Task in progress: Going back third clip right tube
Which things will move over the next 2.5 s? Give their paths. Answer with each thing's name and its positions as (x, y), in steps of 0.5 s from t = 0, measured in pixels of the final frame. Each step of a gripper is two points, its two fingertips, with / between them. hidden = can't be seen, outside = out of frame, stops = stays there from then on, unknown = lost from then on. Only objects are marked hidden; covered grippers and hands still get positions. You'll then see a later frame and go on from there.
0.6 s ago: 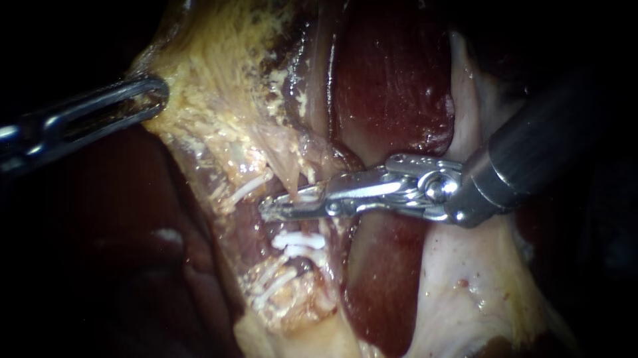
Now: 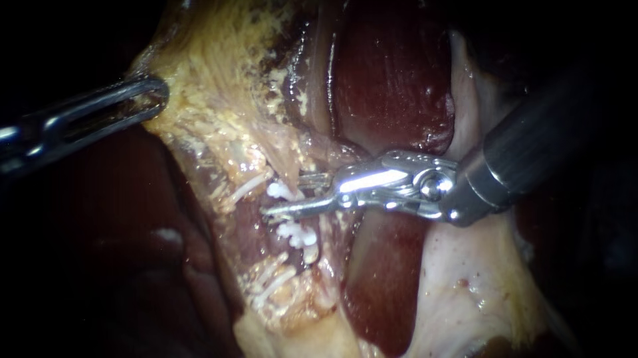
white surgical clip: (285, 198) (285, 199) (286, 200) (290, 201) (299, 200) (308, 200)
yellowish gallbladder tissue: (237, 92) (237, 92) (237, 92) (243, 92) (256, 94) (269, 97)
left gripper: (164, 87)/(167, 99) (165, 87)/(167, 100) (165, 87)/(167, 100) (176, 88)/(178, 101) (204, 90)/(206, 102) (231, 92)/(233, 104)
right gripper: (283, 181)/(265, 214) (289, 181)/(274, 218) (295, 182)/(283, 221) (308, 179)/(301, 225) (334, 173)/(332, 227) (360, 167)/(363, 230)

